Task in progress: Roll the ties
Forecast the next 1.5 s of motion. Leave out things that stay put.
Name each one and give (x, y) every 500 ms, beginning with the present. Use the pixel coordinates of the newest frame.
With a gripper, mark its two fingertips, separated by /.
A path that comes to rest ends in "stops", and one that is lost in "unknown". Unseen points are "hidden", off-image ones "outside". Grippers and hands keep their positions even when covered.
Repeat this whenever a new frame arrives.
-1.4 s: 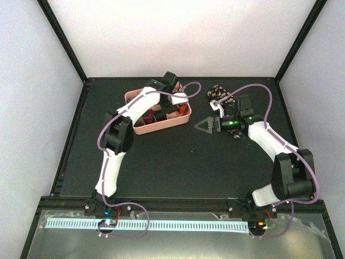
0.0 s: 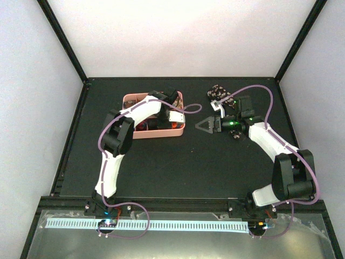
left gripper: (161, 125)/(165, 125) (160, 125)/(164, 125) (158, 124)/(163, 124) (151, 120)/(156, 120)

